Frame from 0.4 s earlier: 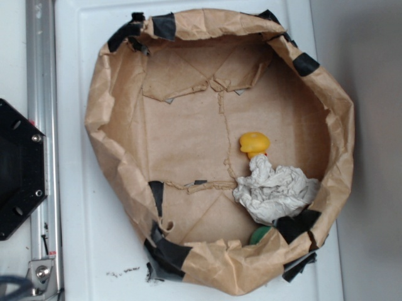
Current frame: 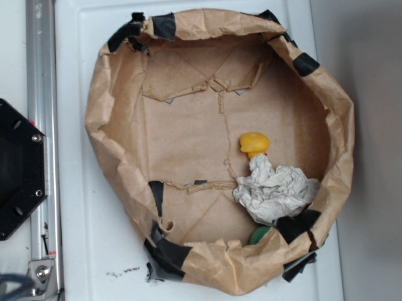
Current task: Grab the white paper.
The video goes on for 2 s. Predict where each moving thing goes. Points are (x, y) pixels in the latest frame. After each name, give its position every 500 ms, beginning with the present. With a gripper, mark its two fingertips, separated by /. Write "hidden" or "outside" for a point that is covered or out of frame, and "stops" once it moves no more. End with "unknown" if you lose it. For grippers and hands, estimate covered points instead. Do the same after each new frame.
green ball: (267, 242) (267, 242) (270, 242) (273, 241) (276, 241)
black robot gripper: outside (198, 49)/(187, 176) (215, 78)/(205, 189) (237, 113)/(227, 205) (259, 149)/(249, 222)

